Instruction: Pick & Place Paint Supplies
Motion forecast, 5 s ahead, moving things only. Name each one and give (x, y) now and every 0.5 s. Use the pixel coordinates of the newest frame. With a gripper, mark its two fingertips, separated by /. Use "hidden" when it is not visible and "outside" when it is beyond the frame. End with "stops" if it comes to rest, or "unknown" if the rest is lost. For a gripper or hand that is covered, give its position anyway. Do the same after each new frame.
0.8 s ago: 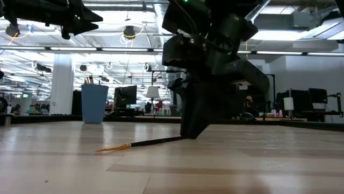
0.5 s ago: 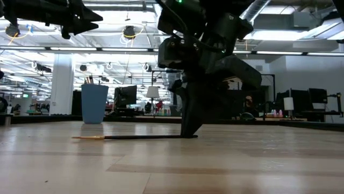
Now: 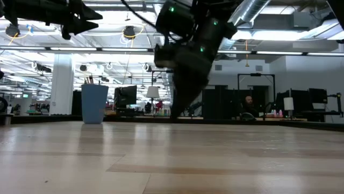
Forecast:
black paintbrush with gold tip: (142, 117) (140, 75) (138, 36) (135, 29) (133, 25) (133, 26) (124, 36) (109, 51) (99, 76) (97, 99) (97, 99)
robot's left gripper: (99, 25)/(103, 18) (105, 27)/(106, 16) (107, 27)/(108, 14) (122, 25)/(122, 12) (127, 20)/(126, 7) (130, 18)/(129, 12) (128, 23)/(128, 23) (111, 37)/(111, 37) (108, 52)/(108, 52) (106, 43)/(112, 41) outside
robot's right gripper: (174, 122)/(174, 122) (152, 81)/(152, 81) (145, 43)/(145, 43) (141, 35)/(141, 35) (141, 34)/(141, 34) (141, 34)/(141, 34) (158, 22)/(159, 24) (186, 14)/(188, 16) (187, 12)/(189, 14) outside outside

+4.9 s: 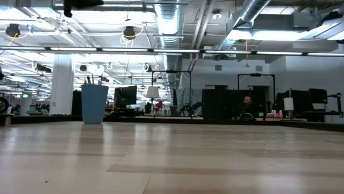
robot's left gripper: (104, 5)/(104, 5) (100, 4)/(100, 4) (94, 26)/(94, 26) (94, 44)/(94, 44) (95, 55)/(95, 55) (95, 62)/(95, 62) (96, 68)/(96, 68) stops
robot's right gripper: outside outside outside (267, 16)/(267, 16) (267, 24)/(267, 24) (261, 39)/(261, 39) (260, 43)/(260, 43) stops

